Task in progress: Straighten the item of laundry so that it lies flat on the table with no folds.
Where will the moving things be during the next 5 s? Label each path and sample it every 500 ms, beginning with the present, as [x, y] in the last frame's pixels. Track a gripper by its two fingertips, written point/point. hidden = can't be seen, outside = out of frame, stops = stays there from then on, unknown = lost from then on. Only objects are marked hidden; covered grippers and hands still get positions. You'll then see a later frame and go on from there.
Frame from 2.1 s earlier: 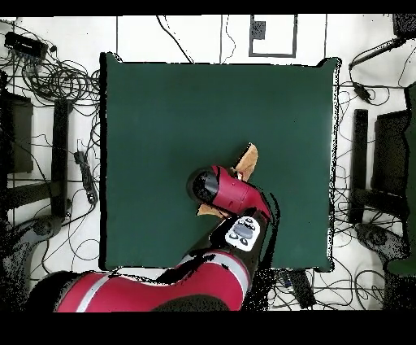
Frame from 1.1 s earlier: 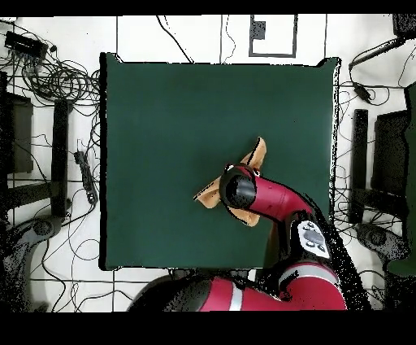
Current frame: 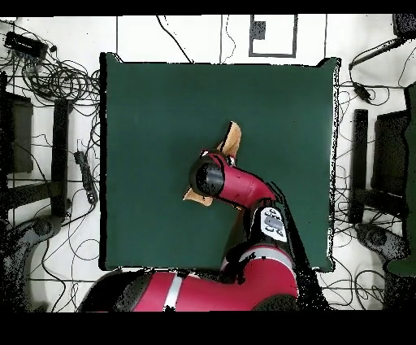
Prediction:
tan towel: [220, 174] [212, 167] [208, 165] [205, 163] [205, 163] [201, 164] [197, 166] [193, 168] [187, 171] [190, 171] [198, 171]
gripper: [220, 152]/[221, 153] [212, 146]/[213, 146] [194, 138]/[205, 144] [194, 135]/[204, 142] [194, 135]/[204, 142] [188, 139]/[198, 146] [183, 139]/[193, 147] [177, 142]/[187, 150] [166, 155]/[177, 162] [175, 153]/[186, 160] [187, 146]/[197, 154]

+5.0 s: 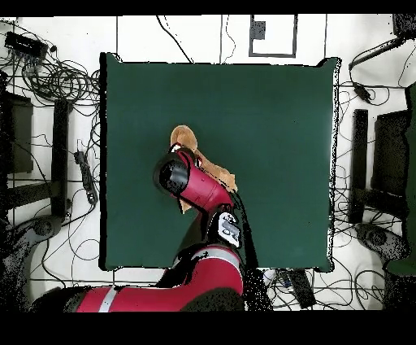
tan towel: [198, 171] [189, 169] [184, 169] [180, 169] stops
gripper: [187, 147]/[197, 154] [176, 145]/[186, 153] [173, 144]/[183, 152] [161, 150]/[171, 158] [144, 152]/[153, 161] [149, 153]/[149, 153] [157, 145]/[157, 145] [145, 140]/[152, 149] [141, 140]/[149, 149] [140, 148]/[149, 157] [130, 165]/[136, 175]

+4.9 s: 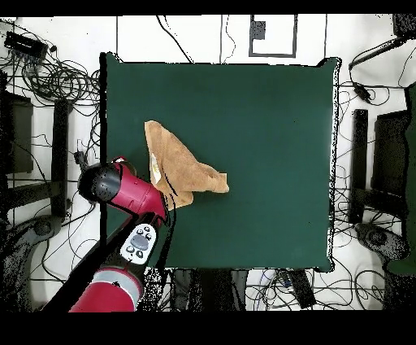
gripper: [132, 163]/[139, 173] [126, 161]/[132, 172] [123, 156]/[131, 168] [135, 156]/[143, 168] [152, 157]/[160, 169] [173, 156]/[181, 167] [153, 161]/[158, 174] [144, 179]/[150, 190] [154, 194]/[161, 204] [156, 220]/[162, 231] [152, 231]/[158, 241]

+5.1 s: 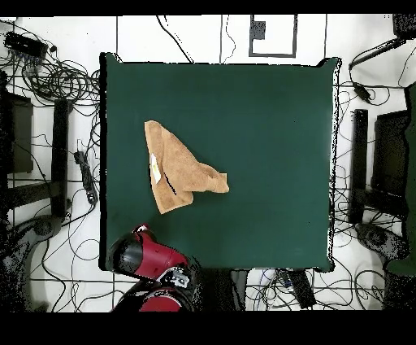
gripper: [152, 231]/[158, 241] [152, 232]/[158, 242] [155, 227]/[161, 238] [157, 225]/[163, 236] [157, 225]/[163, 236] [153, 225]/[159, 236] [148, 226]/[154, 237] [148, 226]/[154, 237] [145, 225]/[152, 236] stops

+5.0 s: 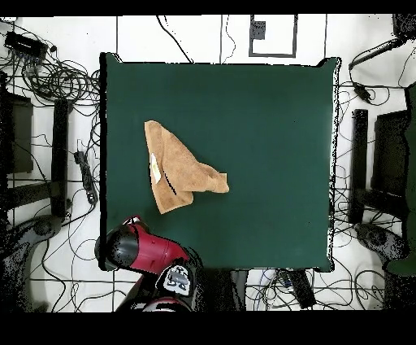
tan towel: [177, 169] [177, 169] [177, 169] [177, 169] [177, 169] [177, 169] [176, 170] [176, 170] [174, 172] [170, 176] [160, 185]
gripper: [144, 223]/[150, 233] [144, 221]/[150, 232] [153, 211]/[159, 222] [167, 195]/[172, 207] [166, 195]/[169, 206] [166, 195]/[168, 206] [166, 195]/[168, 205] [166, 196]/[168, 204] [165, 199]/[166, 203] [149, 206]/[149, 206] [128, 214]/[128, 214]

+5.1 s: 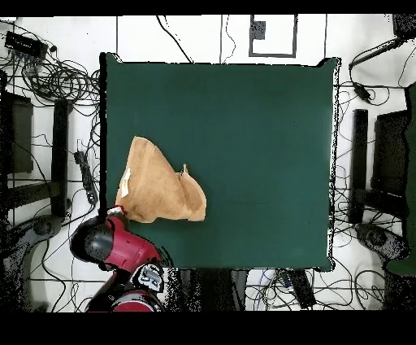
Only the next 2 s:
tan towel: [158, 187] [154, 192] [152, 194] [148, 201] [135, 212]
gripper: [127, 215]/[127, 215] [120, 224]/[120, 224] [119, 225]/[119, 225] [108, 237]/[108, 237] [87, 251]/[87, 251]

